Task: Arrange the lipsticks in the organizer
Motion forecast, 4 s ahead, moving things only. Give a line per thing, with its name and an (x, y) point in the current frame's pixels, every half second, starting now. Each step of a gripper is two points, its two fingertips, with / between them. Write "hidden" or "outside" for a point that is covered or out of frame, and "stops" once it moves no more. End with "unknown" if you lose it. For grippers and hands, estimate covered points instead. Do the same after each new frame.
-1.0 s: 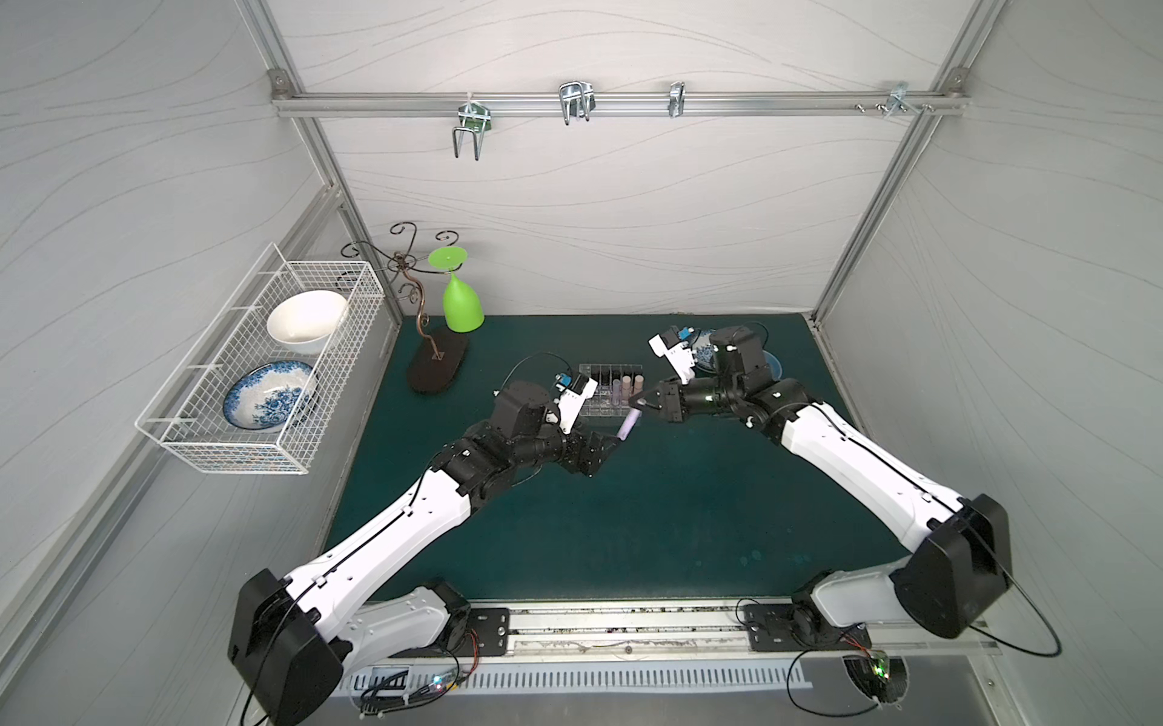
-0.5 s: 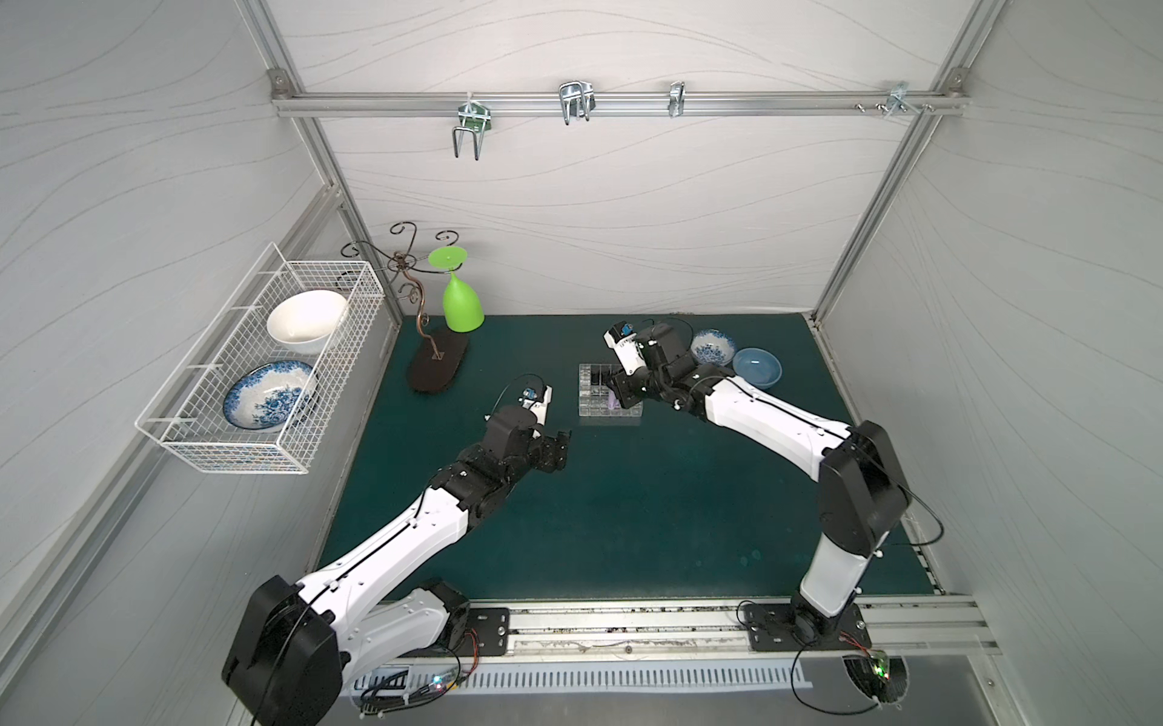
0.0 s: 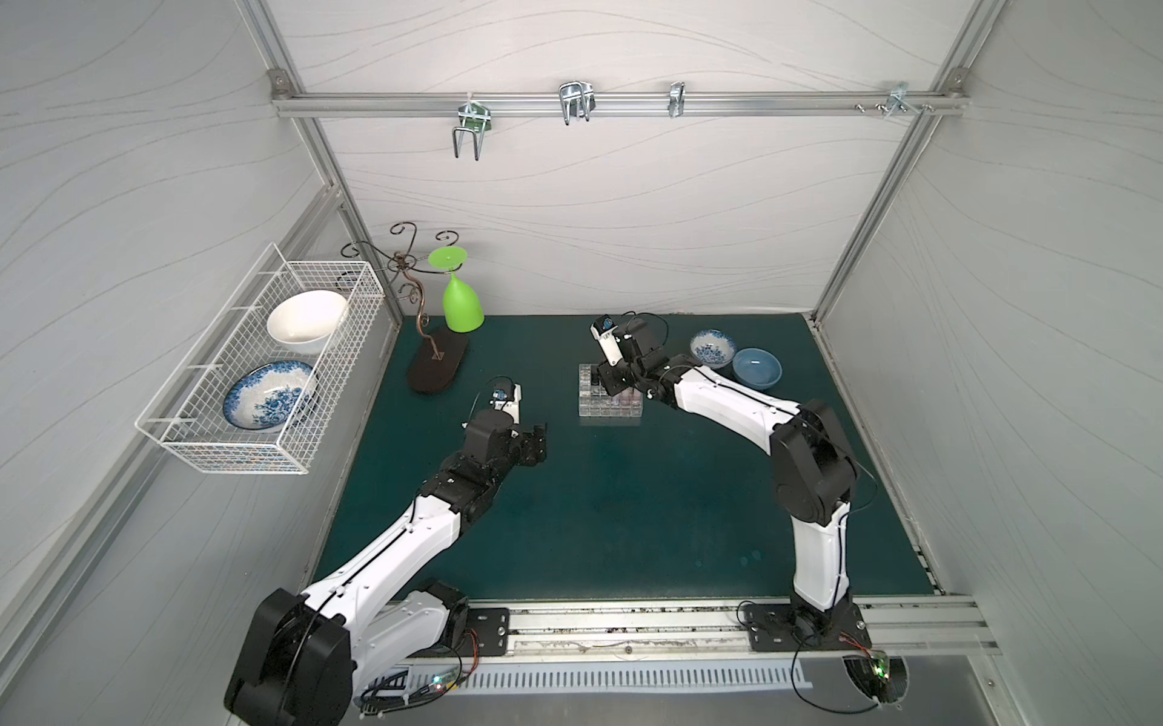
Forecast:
left gripper: (547, 428)/(543, 456) (547, 428)/(545, 456) (547, 428)/(545, 456) (546, 424)/(542, 453) (525, 439)/(524, 466) (503, 430)/(503, 454) (483, 419)/(488, 441) (491, 418)/(495, 439) (495, 417)/(498, 441)
right gripper: (594, 379)/(594, 372) (594, 382)/(595, 374) (593, 384)/(595, 374) (629, 405)/(625, 384) (700, 439)/(699, 417) (724, 448)/(723, 426) (724, 446)/(724, 424) (729, 439)/(729, 417) (729, 437)/(729, 416)

